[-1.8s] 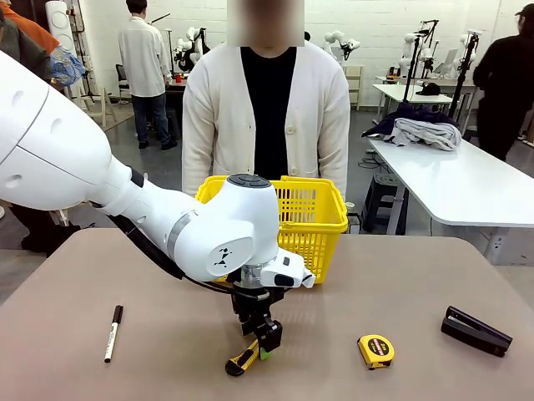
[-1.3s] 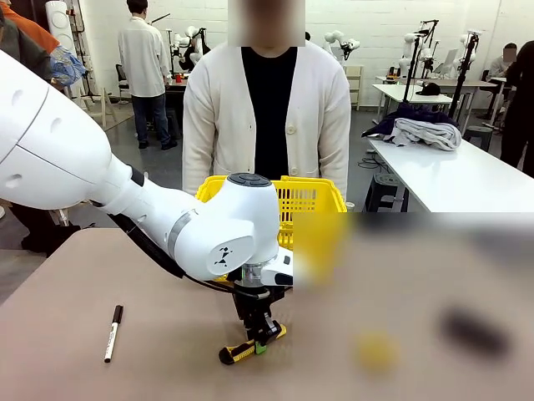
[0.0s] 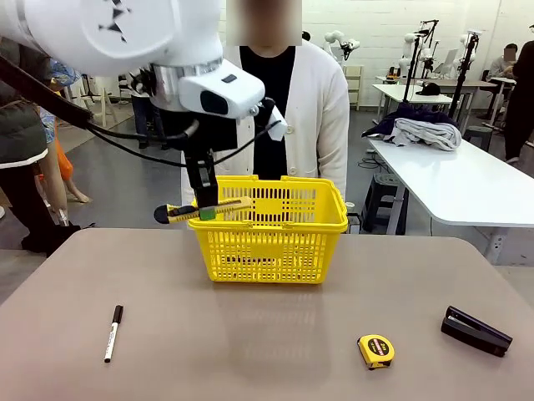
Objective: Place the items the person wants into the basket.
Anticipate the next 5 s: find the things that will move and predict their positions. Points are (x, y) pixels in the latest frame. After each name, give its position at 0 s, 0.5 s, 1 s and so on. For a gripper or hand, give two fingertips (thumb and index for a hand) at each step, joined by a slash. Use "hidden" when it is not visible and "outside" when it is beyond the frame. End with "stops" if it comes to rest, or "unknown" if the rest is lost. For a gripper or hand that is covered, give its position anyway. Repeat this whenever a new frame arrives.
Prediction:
yellow and black utility knife: (203, 210) (209, 197) (233, 165) (254, 175) (264, 190) (264, 198) (264, 205) (265, 218) (267, 238) (268, 253) (268, 257)
robot's left gripper: (209, 218)/(206, 208) (211, 206)/(212, 197) (234, 172)/(235, 166) (256, 176)/(256, 170) (267, 202)/(267, 197) (267, 215)/(266, 209) (267, 216)/(266, 210) (268, 226)/(267, 220) (270, 244)/(269, 239) (271, 255)/(269, 238) (272, 251)/(270, 235)

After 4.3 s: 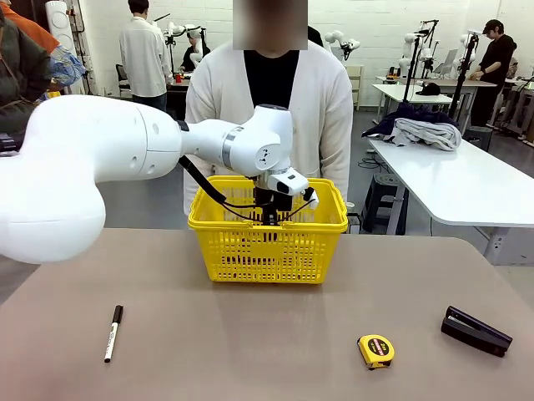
robot's left gripper: (270, 251)/(269, 242) (272, 251)/(271, 238) (272, 251)/(269, 232) (272, 245)/(270, 226) (265, 207)/(264, 186) (225, 208)/(222, 184) (210, 229)/(204, 204) (213, 229)/(206, 203) (207, 224)/(202, 200) (81, 204)/(91, 174) (6, 185)/(23, 163)

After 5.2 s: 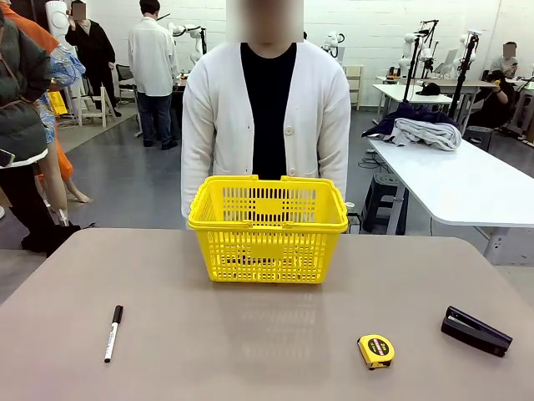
hand on the right: outside outside outside (354, 223)/(363, 248) (365, 271)/(380, 305) (365, 281)/(378, 319) (363, 279)/(375, 315) (362, 277)/(373, 311) (361, 277)/(373, 310) (361, 271)/(371, 301) (360, 246)/(363, 268)
robot's right gripper: outside outside outside outside outside outside outside (496, 264)/(462, 273) (446, 290)/(410, 301) (422, 296)/(387, 307) (421, 298)/(386, 308)

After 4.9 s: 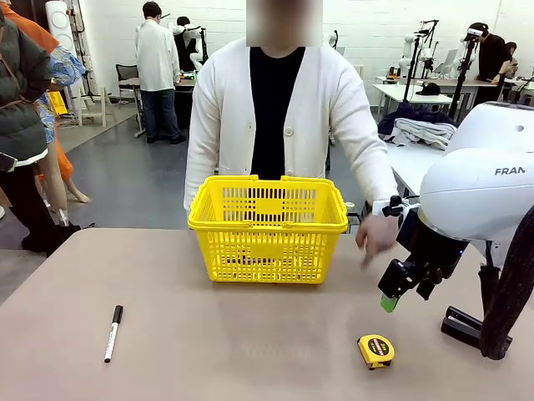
yellow tape measure: (376, 351) (376, 351) (376, 351) (376, 351) (376, 351) (376, 351) (381, 349) (390, 334) (457, 279) (468, 244) (465, 244)
robot's right gripper: (421, 298)/(386, 308) (420, 298)/(385, 308) (398, 314)/(359, 318) (396, 339)/(353, 342) (401, 346)/(358, 349) (393, 357)/(365, 360) (393, 354)/(366, 357) (397, 350)/(369, 353) (470, 290)/(431, 296) (480, 248)/(439, 254) (482, 246)/(440, 252)

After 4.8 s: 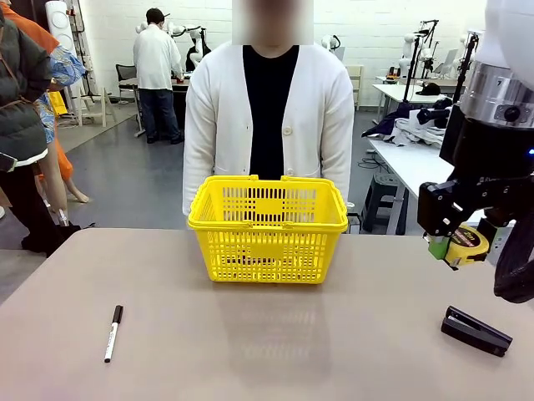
yellow tape measure: (465, 245) (466, 243) (393, 201) (303, 159) (284, 158) (283, 160) (285, 170) (290, 191) (290, 205) (290, 218) (295, 247)
robot's right gripper: (480, 248)/(439, 254) (482, 246)/(440, 252) (397, 193)/(364, 202) (311, 157)/(287, 165) (295, 164)/(272, 172) (295, 158)/(271, 166) (294, 172)/(273, 177) (297, 194)/(277, 198) (297, 207)/(278, 209) (298, 223)/(280, 226) (303, 227)/(277, 231)

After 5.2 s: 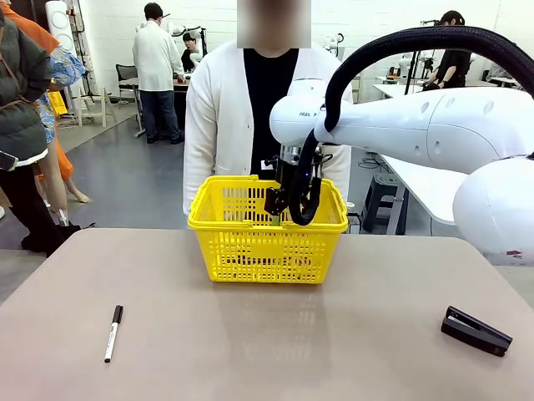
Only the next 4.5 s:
robot's right gripper: (303, 225)/(276, 230) (302, 224)/(274, 229) (319, 183)/(288, 187) (396, 184)/(360, 187) (458, 217)/(428, 223) (457, 216)/(433, 226) (457, 215)/(433, 225) (457, 209)/(442, 225) (527, 193)/outside outside

